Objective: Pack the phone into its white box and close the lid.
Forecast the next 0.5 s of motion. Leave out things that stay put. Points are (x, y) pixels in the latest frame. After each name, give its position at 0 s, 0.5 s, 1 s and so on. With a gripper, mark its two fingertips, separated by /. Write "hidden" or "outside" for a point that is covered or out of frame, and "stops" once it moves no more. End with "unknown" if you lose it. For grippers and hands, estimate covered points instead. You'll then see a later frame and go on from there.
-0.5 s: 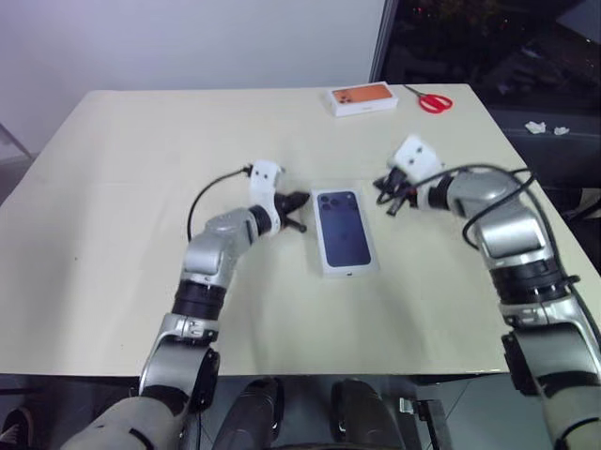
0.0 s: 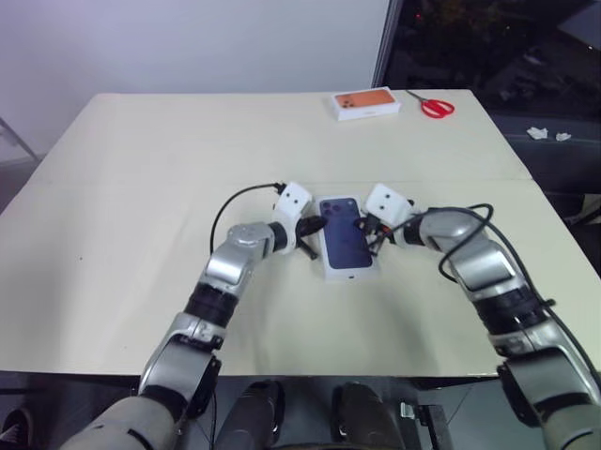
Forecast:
left gripper: (326, 218)/(328, 221) (297, 223)/(318, 244)
right gripper: (355, 221)/(354, 224) (365, 236)/(359, 262)

